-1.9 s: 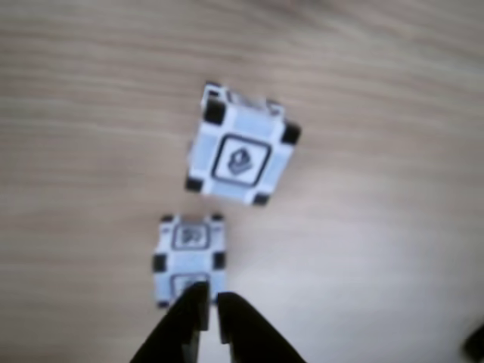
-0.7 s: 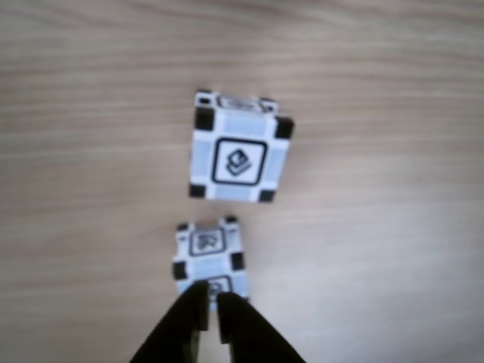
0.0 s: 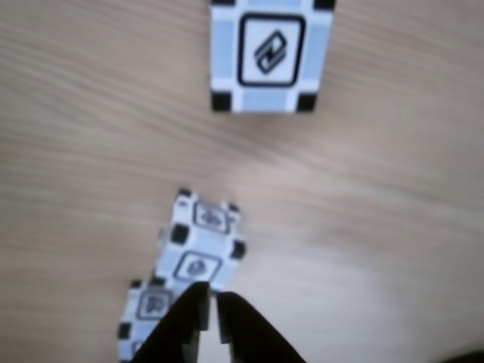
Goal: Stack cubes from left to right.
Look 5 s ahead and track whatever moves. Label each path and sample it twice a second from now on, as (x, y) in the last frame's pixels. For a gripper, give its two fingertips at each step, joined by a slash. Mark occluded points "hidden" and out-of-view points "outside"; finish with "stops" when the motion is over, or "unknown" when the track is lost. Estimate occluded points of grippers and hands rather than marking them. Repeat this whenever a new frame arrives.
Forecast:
white cube with paperclip symbol: (268, 47) (299, 100) (316, 138) (310, 138) (303, 167) (295, 203) (336, 236) (394, 299) (410, 325) (327, 295) (326, 295)
white cube with layered diamond symbol: (200, 242) (205, 281) (209, 307) (217, 311) (224, 326) (229, 344) (247, 361) (253, 361) hidden hidden hidden
black two-finger gripper: (200, 285)/(225, 295) (200, 285)/(225, 295) (200, 285)/(281, 289) (200, 285)/(449, 316) (200, 285)/(482, 332) (200, 285)/(482, 342) (200, 285)/(482, 344) (200, 285)/(482, 344) (200, 285)/(473, 334) (200, 285)/(427, 302) (200, 285)/(427, 302)

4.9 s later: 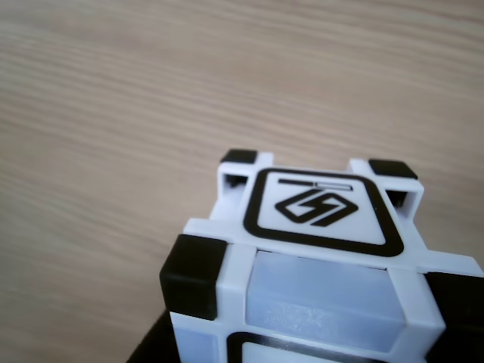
white cube with paperclip symbol: (326, 295) (326, 295) (326, 295) (326, 295) (327, 295) (327, 295) (329, 290) (331, 285) (350, 319) (374, 361) (358, 361)
white cube with layered diamond symbol: hidden hidden (193, 178) (155, 4) (125, 0) (132, 0) (144, 0) (156, 0) (263, 89) (393, 200) (409, 244)
black two-finger gripper: (200, 285)/(427, 302) (200, 285)/(427, 302) (200, 285)/(427, 302) (200, 285)/(427, 302) (200, 285)/(427, 302) (200, 285)/(427, 302) (200, 285)/(453, 318) (200, 285)/(479, 333) (200, 285)/(482, 338) stops

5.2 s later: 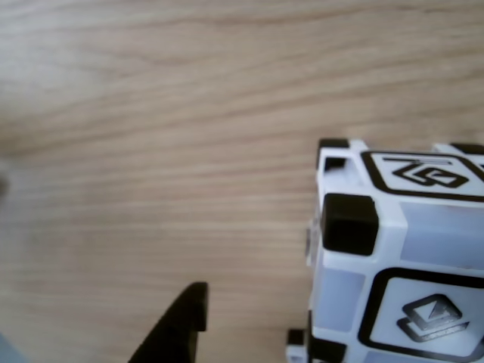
white cube with paperclip symbol: (352, 361) hidden hidden hidden hidden hidden hidden hidden hidden (274, 231) (286, 178)
white cube with layered diamond symbol: (416, 261) (380, 287) (344, 314) (338, 330) (332, 346) (325, 352) (314, 342) (304, 333) stops
black two-finger gripper: (200, 285)/(482, 340) (200, 285)/(482, 340) (200, 285)/(482, 339) (200, 285)/(467, 327) (200, 285)/(449, 316) (200, 285)/(433, 307) (200, 285)/(419, 303) (200, 285)/(405, 299) stops

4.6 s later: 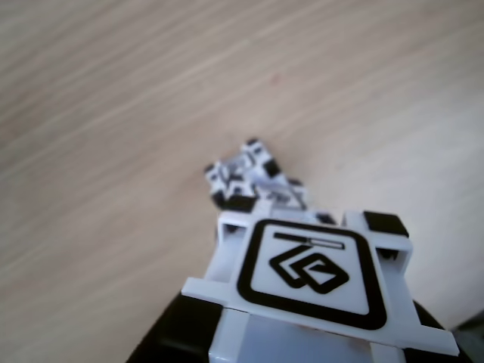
white cube with paperclip symbol: (274, 231) (289, 165) (309, 175) (261, 162) (259, 167) (259, 185) (265, 221) (268, 231) (287, 234) (295, 234) (288, 254)
white cube with layered diamond symbol: (306, 333) (306, 333) (306, 333) (306, 333) (306, 333) (306, 333) (306, 333) (307, 332) (315, 328) (338, 319) (336, 343)
black two-finger gripper: (200, 285)/(405, 299) (200, 285)/(405, 299) (200, 285)/(405, 299) (200, 285)/(405, 299) (200, 285)/(405, 299) (200, 285)/(405, 299) (200, 285)/(405, 299) (200, 285)/(406, 299) (200, 285)/(416, 302) (200, 285)/(458, 323) (200, 285)/(482, 338)

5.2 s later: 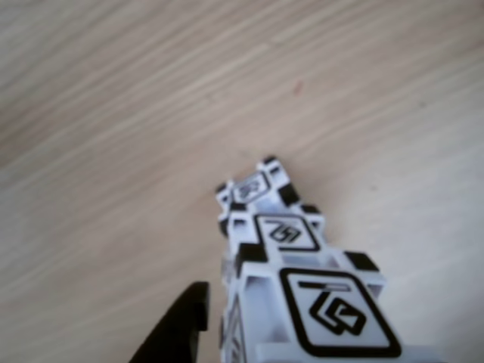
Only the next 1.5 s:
white cube with paperclip symbol: (284, 268) (249, 334) (237, 355) (238, 355)
white cube with layered diamond symbol: (325, 361) (265, 361) (250, 361) (251, 361)
black two-finger gripper: (200, 285)/(482, 339) (200, 285)/(401, 317) (200, 285)/(257, 290) (200, 285)/(227, 295)

